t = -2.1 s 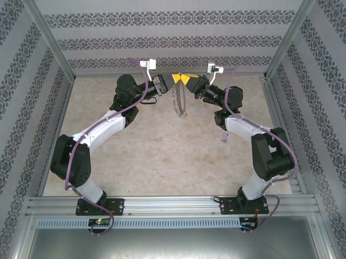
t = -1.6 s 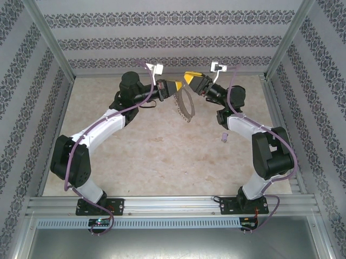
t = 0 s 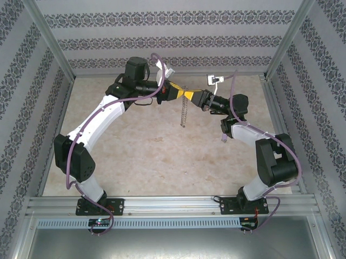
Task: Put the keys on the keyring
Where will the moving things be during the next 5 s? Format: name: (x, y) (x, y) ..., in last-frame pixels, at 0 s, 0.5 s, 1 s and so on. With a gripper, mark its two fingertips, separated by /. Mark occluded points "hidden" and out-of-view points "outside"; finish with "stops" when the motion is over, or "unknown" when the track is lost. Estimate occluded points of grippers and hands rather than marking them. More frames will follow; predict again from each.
robot's left gripper: (183, 93)/(183, 93) (181, 90)/(183, 92) (175, 86)/(177, 86) (181, 87)/(182, 88) (182, 90)/(183, 90) (180, 89)/(182, 90) (183, 92)/(184, 93) (183, 92)/(184, 93) (184, 92)/(184, 93) (184, 92)/(184, 92) (183, 97)/(183, 97)
robot's right gripper: (185, 93)/(185, 93) (186, 92)/(186, 92) (186, 91)/(186, 91) (186, 91)/(186, 91) (187, 91)/(187, 91) (187, 90)/(187, 90) (187, 91)/(187, 91) (186, 91)/(186, 91) (186, 91)/(185, 91) (186, 91)/(186, 91) (205, 91)/(206, 93)

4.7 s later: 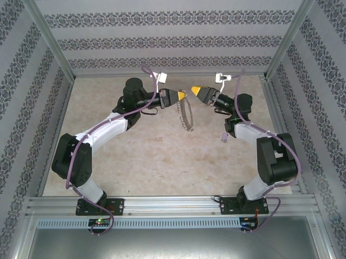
key with purple tag: (224, 138) (224, 138) hidden hidden hidden hidden hidden (204, 111) (202, 102) (195, 101) (191, 103)
robot's left gripper: (184, 95)/(184, 95) (183, 99)/(183, 99) (182, 101)/(182, 101) (182, 100)/(182, 100) (182, 100)/(182, 100) (182, 100)/(182, 100) (182, 101)/(182, 101) (182, 101)/(183, 102) (183, 100)/(184, 100) (185, 102)/(185, 102) (184, 105)/(184, 105)
robot's right gripper: (193, 88)/(193, 88) (209, 101)/(212, 105) (219, 132)/(223, 137) (224, 136)/(229, 140) (224, 140)/(227, 143) (225, 140)/(226, 141) (220, 133)/(220, 133) (207, 103)/(207, 104) (204, 94)/(204, 94) (196, 95)/(196, 95) (189, 100)/(190, 100)

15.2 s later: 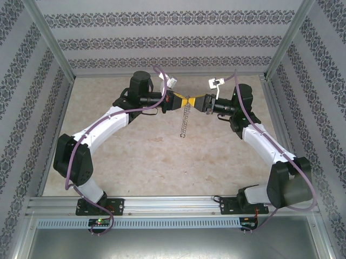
large metal keyring with small rings: (185, 117) (186, 116) (187, 115) (186, 111) (185, 107) (182, 104) (183, 106) (182, 111) (179, 113) (176, 112) (176, 112)
key with purple tag: (188, 108) (189, 109) (190, 110) (190, 104) (191, 99) (189, 95) (188, 99) (185, 103) (182, 103) stops
robot's left gripper: (187, 101)/(187, 101) (187, 101)/(187, 101) (187, 101)/(187, 101) (187, 100)/(187, 101) (176, 88)/(180, 95) (169, 84)/(175, 93) (174, 82)/(177, 90) (176, 91)/(178, 95) (177, 93)/(178, 96) stops
robot's right gripper: (189, 100)/(190, 99) (189, 103)/(191, 103) (188, 102)/(189, 102) (189, 103)/(189, 103) (189, 97)/(189, 97) (186, 84)/(186, 84) (189, 94)/(189, 93) (184, 98)/(184, 97) (182, 98)/(182, 97) stops

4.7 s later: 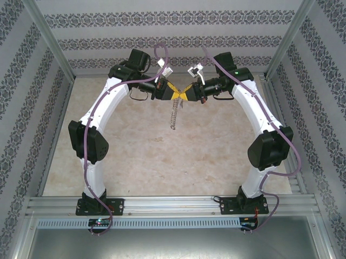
large metal keyring with small rings: (175, 111) (176, 112) (178, 111) (180, 109) (182, 108) stops
key with purple tag: (182, 103) (182, 103) (183, 102) (184, 99) (186, 97) stops
robot's right gripper: (181, 96)/(181, 96) (181, 96)/(181, 96) (183, 94)/(183, 93) (193, 95)/(194, 93) (195, 91)/(198, 92) (197, 85)/(199, 87) (191, 87)/(193, 89) (188, 89)/(190, 90) (188, 91)/(188, 91) (188, 92)/(188, 93) (186, 99)/(186, 99)

